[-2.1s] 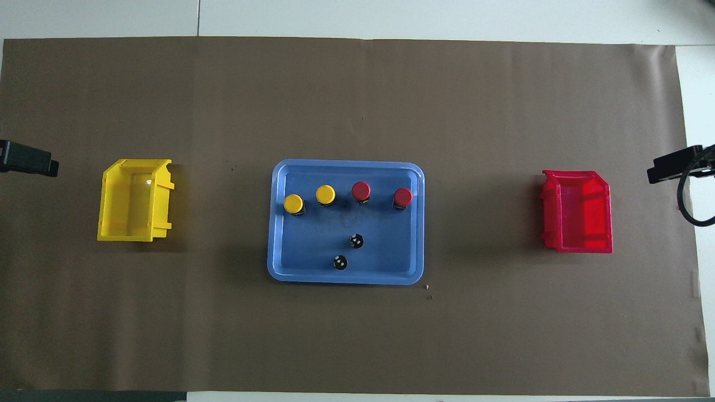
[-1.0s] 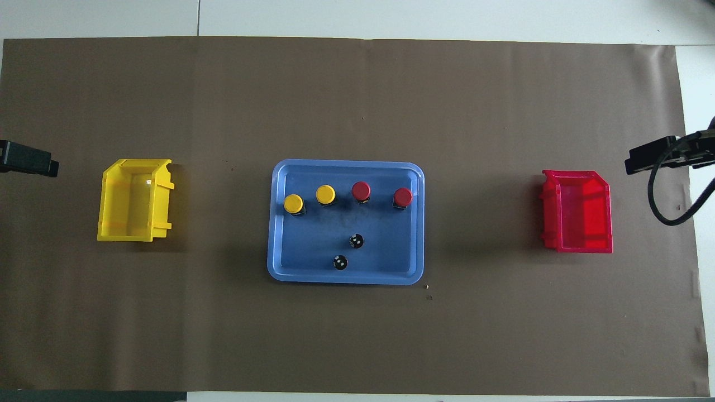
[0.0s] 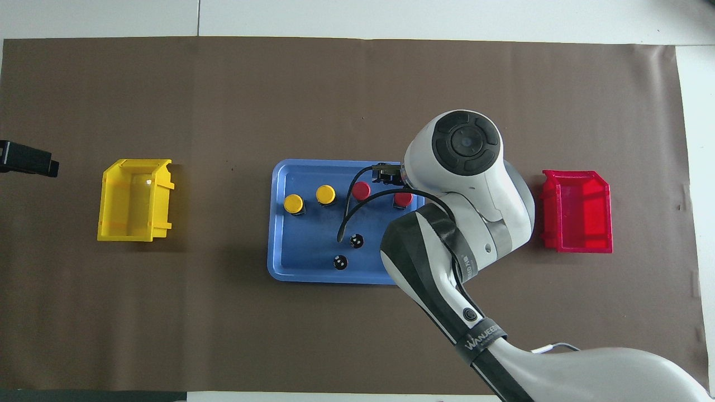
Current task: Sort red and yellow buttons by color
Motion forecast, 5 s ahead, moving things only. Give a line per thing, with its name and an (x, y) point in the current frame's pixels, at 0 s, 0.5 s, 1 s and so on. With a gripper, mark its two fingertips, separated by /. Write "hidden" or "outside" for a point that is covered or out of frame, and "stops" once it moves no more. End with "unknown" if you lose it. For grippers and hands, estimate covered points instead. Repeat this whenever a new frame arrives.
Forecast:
red button: (402, 199) (402, 199) (402, 199) hidden hidden (583, 187) (581, 208) (578, 224) (579, 229) stops
yellow button: (294, 204) (294, 204) (294, 204) (294, 204) (294, 204) (294, 204) (294, 204) (291, 202) (250, 191) (141, 184) (117, 202)
robot's left gripper: (48, 168)/outside (48, 168)/outside (51, 168)/outside (158, 156)/(101, 162) (280, 184)/(239, 190) (304, 196)/(270, 201) (304, 196)/(272, 201) (303, 200)/(285, 203) (256, 178)/(236, 182) (127, 174)/(105, 175) (116, 195)/(96, 195)
robot's right gripper: (432, 181)/(388, 178) (422, 191)/(385, 189) (416, 192)/(387, 191) (407, 198)/(390, 198) (499, 161)/(478, 163) (603, 182)/(585, 185) (593, 208)/(576, 212) (590, 223)/(573, 227) (589, 225)/(572, 230) (603, 221)/(570, 231) (608, 174)/(562, 184)

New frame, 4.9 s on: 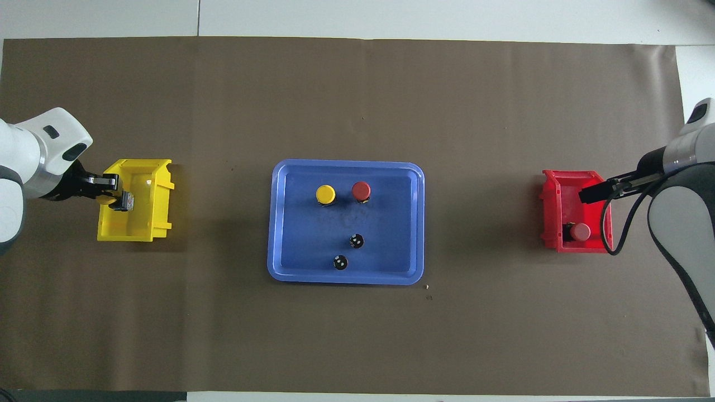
red button: (361, 192) (361, 192) hidden hidden hidden hidden hidden (589, 171) (587, 180) (583, 191) (576, 197)
yellow button: (115, 200) (126, 212) (132, 215) (132, 216) (132, 216) (132, 216) (132, 216) hidden hidden (132, 216) (132, 216)
robot's left gripper: (114, 190)/(93, 190) (130, 206)/(111, 206) (136, 211)/(117, 211) (134, 200)/(98, 201) (84, 159)/(26, 157) (57, 158)/outside (73, 155)/(12, 150) (243, 166)/(195, 170) (328, 187)/(289, 196) (334, 187)/(299, 194) (335, 185)/(305, 192)
robot's right gripper: (630, 186)/(586, 199) (424, 170)/(375, 169) (378, 176)/(340, 175) (379, 184)/(346, 183) (378, 188)/(350, 187) (372, 190)/(348, 189) (382, 179)/(364, 179) (581, 160)/(561, 164) (601, 180)/(583, 185) (597, 186)/(580, 191) (586, 193)/(569, 198)

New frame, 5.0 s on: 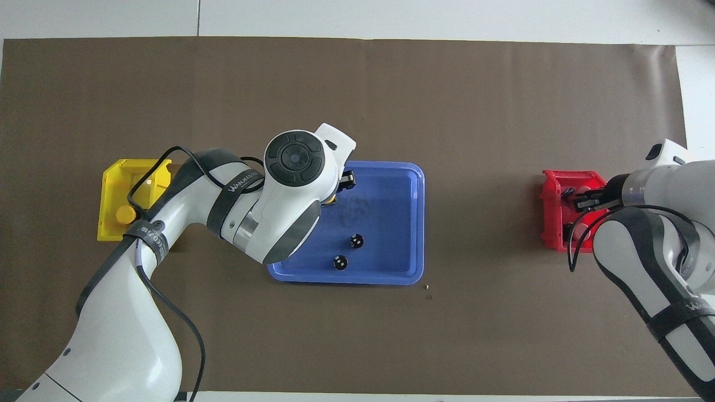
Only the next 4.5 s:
yellow button: (325, 195) (327, 195) (314, 190) (264, 181) (198, 178) (132, 175) (130, 180) (135, 184) stops
robot's left gripper: (335, 185)/(304, 192) (331, 187)/(314, 191) (327, 183)/(309, 187) (234, 157)/(213, 159) (135, 151)/(114, 150) (121, 163)/(101, 160) (126, 171)/(106, 168) (135, 177)/(117, 174) (140, 178)/(113, 174) (108, 152)/(57, 145)
robot's right gripper: (586, 193)/(569, 198) (619, 181)/(579, 192) (704, 170)/(651, 182) outside/(658, 181) (713, 171)/(652, 178) outside/(655, 169) stops

